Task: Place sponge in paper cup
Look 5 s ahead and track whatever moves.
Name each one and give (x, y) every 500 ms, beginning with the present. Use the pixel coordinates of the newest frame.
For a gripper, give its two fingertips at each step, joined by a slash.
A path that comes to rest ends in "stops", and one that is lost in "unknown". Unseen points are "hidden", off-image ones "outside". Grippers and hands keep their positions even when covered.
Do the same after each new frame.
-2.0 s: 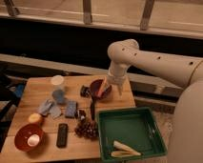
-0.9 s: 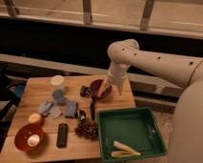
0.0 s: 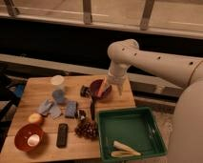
robot's right gripper: (104, 91)/(122, 95) (104, 91)/(122, 95) (101, 92)/(120, 94) (87, 95)/(105, 97) (83, 96)/(101, 97) (75, 98)/(93, 98) (64, 98)/(81, 98) (64, 99)/(80, 98) (65, 102)/(81, 102) (66, 102)/(82, 103) (67, 103)/(83, 104)

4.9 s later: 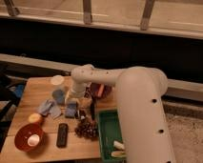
blue sponge: (71, 109) (71, 109) (69, 110) (67, 93) (66, 80) (64, 79) (56, 75) (53, 74) (55, 75) (56, 76) (57, 77)
robot's right gripper: (67, 103)/(83, 104) (70, 105)/(81, 106) (74, 104)/(75, 104) (74, 93)/(75, 93) (72, 77)/(73, 77) (72, 76)/(73, 76) (62, 72)/(63, 72) (58, 70)/(59, 70) (62, 71)/(64, 71) (58, 70)/(70, 73) (55, 72)/(72, 76)

